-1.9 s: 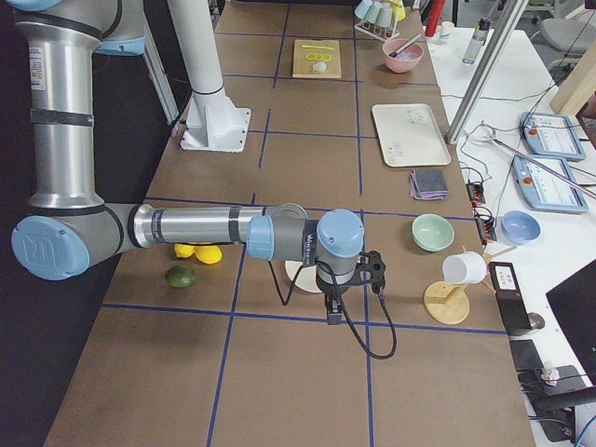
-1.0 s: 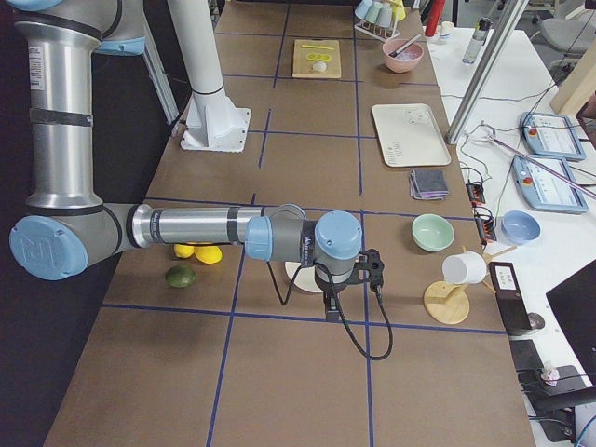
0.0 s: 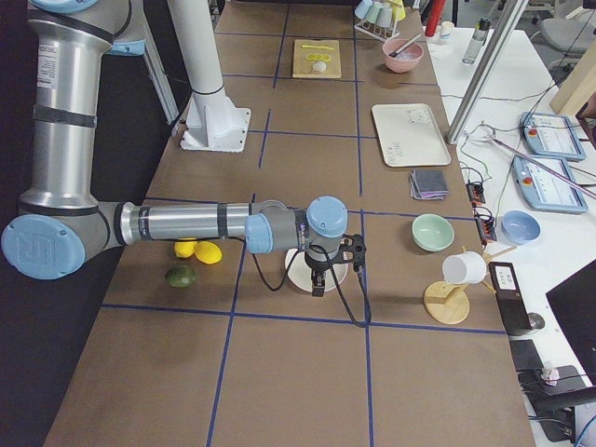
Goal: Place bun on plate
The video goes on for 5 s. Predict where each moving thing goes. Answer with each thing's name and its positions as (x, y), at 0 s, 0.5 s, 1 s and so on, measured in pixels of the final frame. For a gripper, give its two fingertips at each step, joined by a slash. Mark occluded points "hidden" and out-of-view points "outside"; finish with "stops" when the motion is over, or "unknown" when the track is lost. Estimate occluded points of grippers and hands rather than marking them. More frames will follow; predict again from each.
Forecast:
cream round plate: (316, 265) (316, 265) (316, 265) (316, 265) (316, 265) (316, 265) (321, 255) (327, 243) (326, 204) (324, 160) (323, 131)
robot's right gripper: (317, 260)/(317, 290) (317, 268)/(313, 296) (315, 268)/(310, 294) (320, 268)/(315, 292) (322, 273)/(317, 296) (321, 277)/(316, 299) (320, 283)/(317, 295) (324, 268)/(324, 270) (336, 207)/(336, 209) (328, 158)/(327, 159) (319, 146)/(319, 147)

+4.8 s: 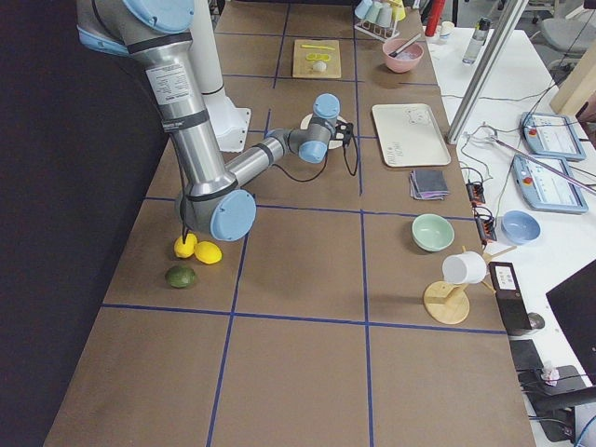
small white bun: (319, 66) (319, 66) (319, 66) (319, 66) (319, 66) (319, 66) (319, 67) (319, 68) (320, 76) (320, 90) (320, 104)
robot's left gripper: outside outside outside (330, 6)/(324, 13) (326, 43)/(318, 51) (324, 57)/(315, 65) (321, 62)/(313, 71) (321, 67)/(315, 74) (320, 72)/(318, 74) (324, 80)/(323, 81) (320, 104)/(320, 105)
robot's right gripper: (321, 147)/(320, 148) (316, 146)/(316, 147) (316, 142)/(315, 146) (331, 131)/(324, 150) (331, 162)/(326, 185) (330, 168)/(325, 191) stops

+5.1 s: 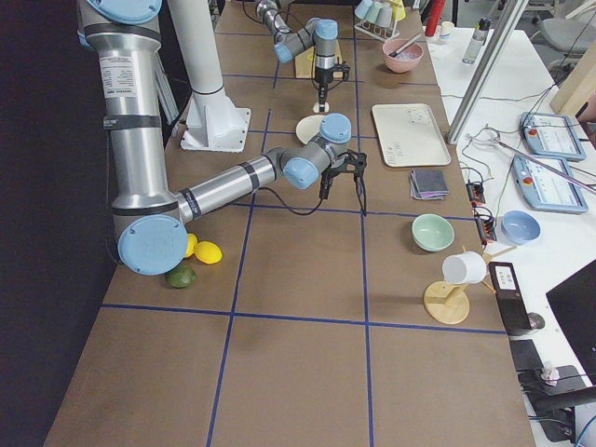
small white bun: (320, 107) (319, 116) (318, 124) (318, 130) stops
robot's left gripper: (321, 110)/(321, 111) (321, 128)/(321, 130) (318, 133)/(318, 136) (318, 130)/(318, 138) (319, 124)/(318, 136) (325, 111)/(324, 121) (332, 71)/(328, 81) (339, 32)/(331, 40) (343, 3)/(335, 9) outside/(333, 3) outside/(329, 2)
robot's right gripper: (330, 173)/(324, 195) (333, 177)/(327, 201) (334, 178)/(328, 201) (334, 177)/(328, 201) (333, 178)/(327, 202) (335, 179)/(329, 202) (341, 198)/(336, 224) (333, 241)/(333, 270) (323, 278)/(324, 311) (323, 286)/(324, 320) (321, 287)/(322, 321)

